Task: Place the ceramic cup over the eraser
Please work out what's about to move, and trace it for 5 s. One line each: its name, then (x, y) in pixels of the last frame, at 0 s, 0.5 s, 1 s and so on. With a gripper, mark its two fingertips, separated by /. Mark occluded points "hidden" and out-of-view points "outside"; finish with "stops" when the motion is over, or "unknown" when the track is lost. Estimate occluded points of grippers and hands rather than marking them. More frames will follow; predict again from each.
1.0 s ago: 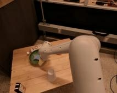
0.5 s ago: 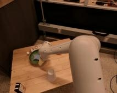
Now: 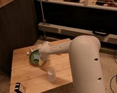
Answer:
white ceramic cup: (51, 75) (51, 75) (51, 75) (51, 75) (51, 75) (51, 75) (51, 75) (51, 76) (51, 76) (50, 75) (46, 74)
robot's right gripper: (40, 64)/(48, 56) (40, 64)/(48, 56) (40, 64)/(48, 56) (40, 64)/(49, 56) (44, 61)/(53, 53) (42, 67)/(53, 58) (45, 77)/(55, 69) (46, 76)/(58, 69) (45, 75)/(56, 67) (46, 74)/(52, 70) (47, 71)/(48, 71)

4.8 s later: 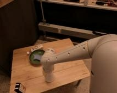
white ceramic cup: (49, 76) (42, 73) (35, 70) (29, 70) (24, 75) (21, 79) (19, 82) (18, 85) (19, 86) (19, 88) (21, 85)
robot's right gripper: (47, 72)/(49, 71) (46, 68)/(47, 68) (36, 64)/(37, 63) (24, 65)/(25, 64) (20, 70)/(21, 69) (17, 74)/(17, 73) (14, 78)/(15, 77) (13, 80)/(13, 79) (14, 81)/(15, 80) (13, 88)/(17, 78) (13, 90)/(19, 74)

